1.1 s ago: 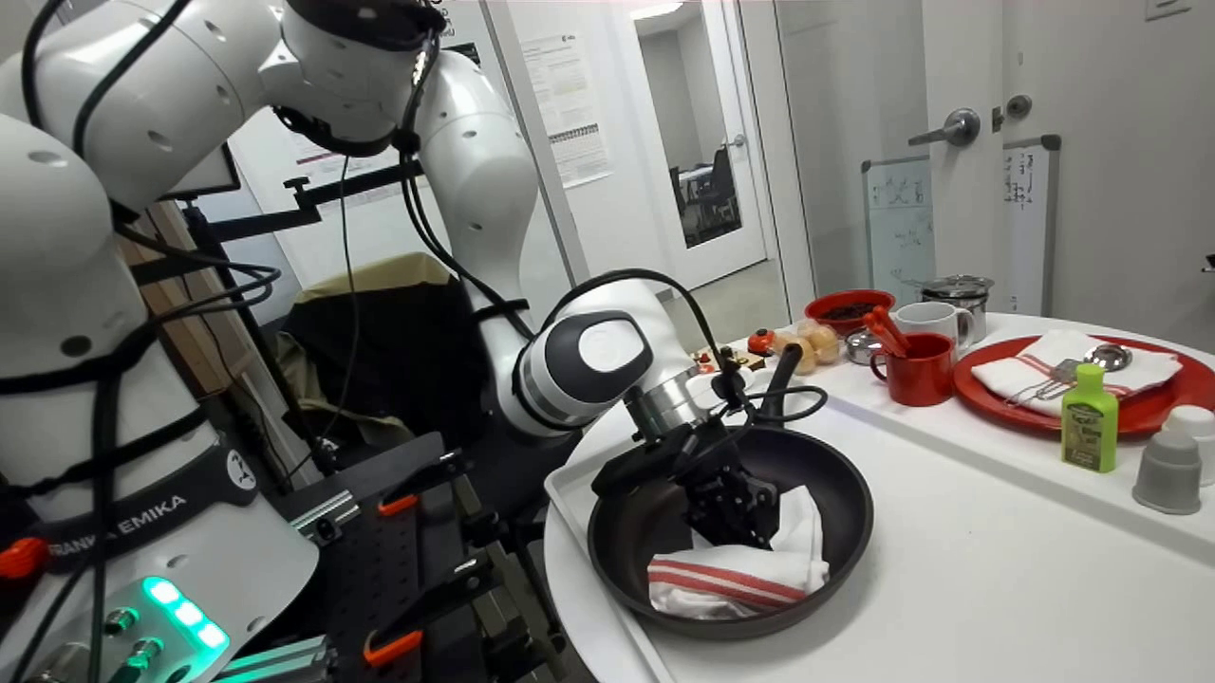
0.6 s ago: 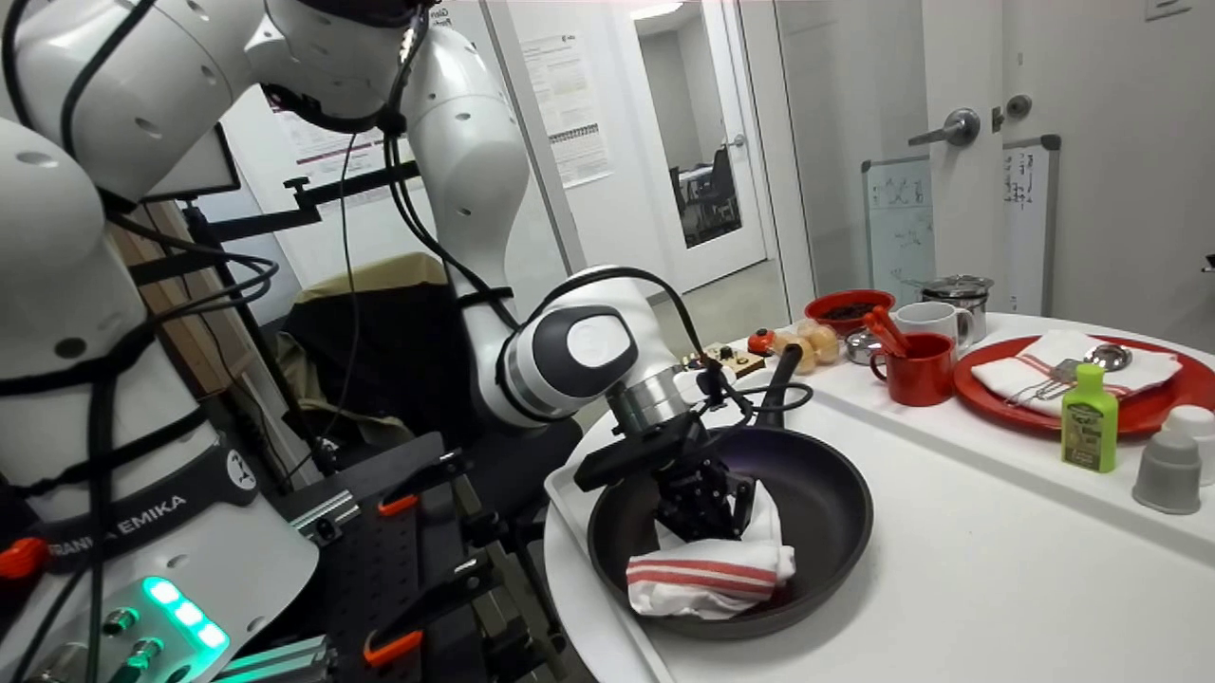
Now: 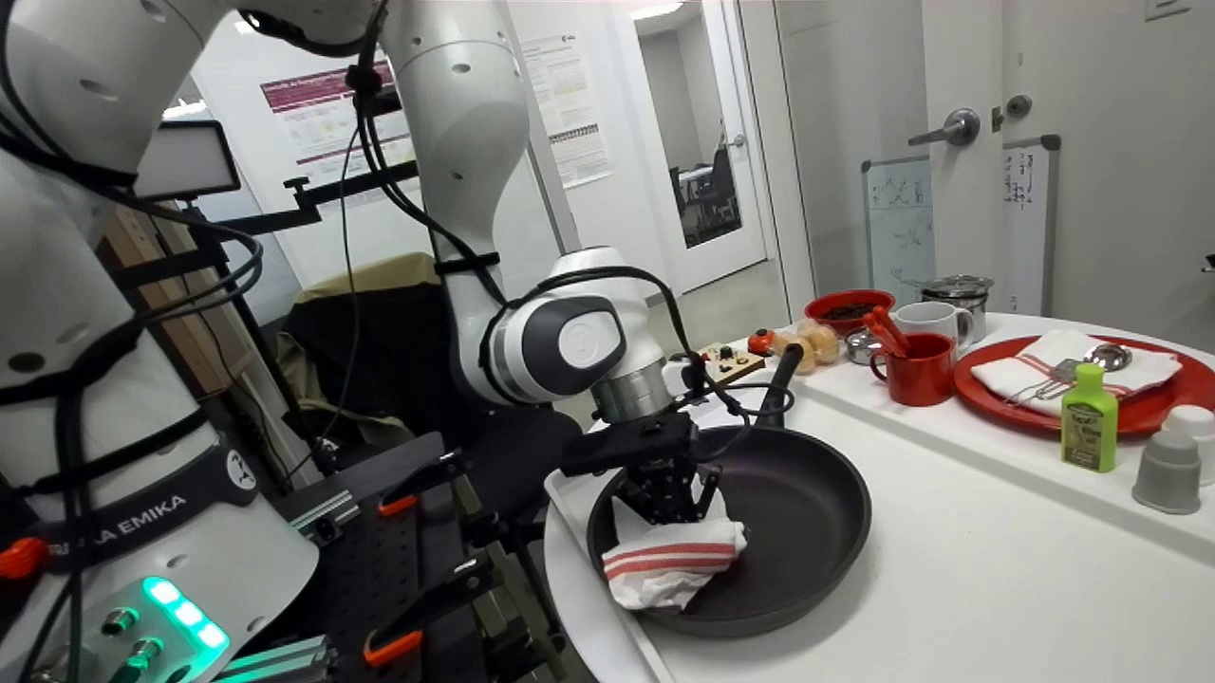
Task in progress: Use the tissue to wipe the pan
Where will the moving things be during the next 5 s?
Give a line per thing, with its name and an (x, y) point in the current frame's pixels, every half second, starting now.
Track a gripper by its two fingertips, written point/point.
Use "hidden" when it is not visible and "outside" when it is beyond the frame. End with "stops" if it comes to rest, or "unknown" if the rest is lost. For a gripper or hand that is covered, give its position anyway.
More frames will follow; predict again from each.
white cloth with red stripes: (674, 548) (663, 523) (696, 478) (741, 451) (756, 441) (766, 435) (775, 436) (757, 438) (737, 429) (780, 429) (825, 436)
black frying pan: (729, 522) (726, 519) (725, 518) (725, 518) (721, 508) (716, 489) (721, 499) stops
gripper: (697, 548)/(690, 548) (679, 505)/(673, 505) (700, 450)/(694, 450) (755, 409)/(749, 409) (764, 421)/(758, 421) (784, 422)/(778, 421) (792, 420)/(786, 419) (764, 404)/(758, 404) (743, 361)/(737, 361) (779, 339)/(771, 339) (841, 356)/(832, 355)

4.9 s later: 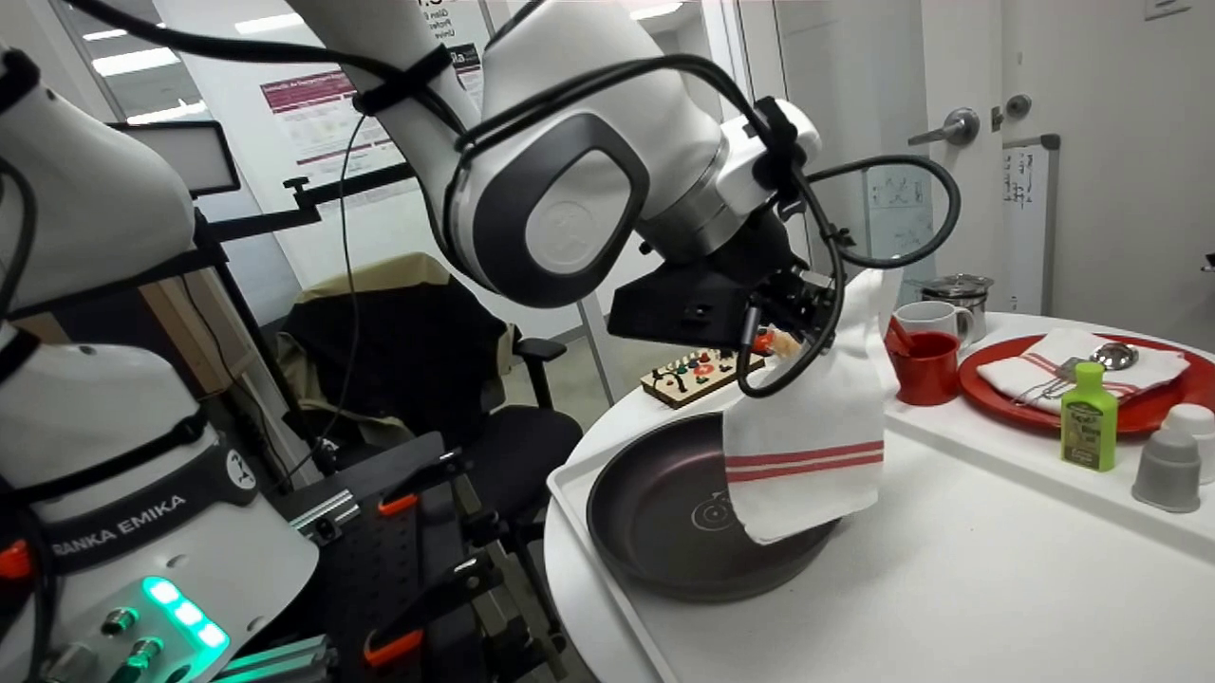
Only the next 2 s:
white cloth with red stripes: (812, 429) (862, 479) (913, 544) (965, 616) (968, 620)
gripper: (824, 342)/(815, 342) (900, 402)/(891, 399) (940, 464)/(930, 458) (928, 486)/(890, 455) (930, 489)/(884, 450)

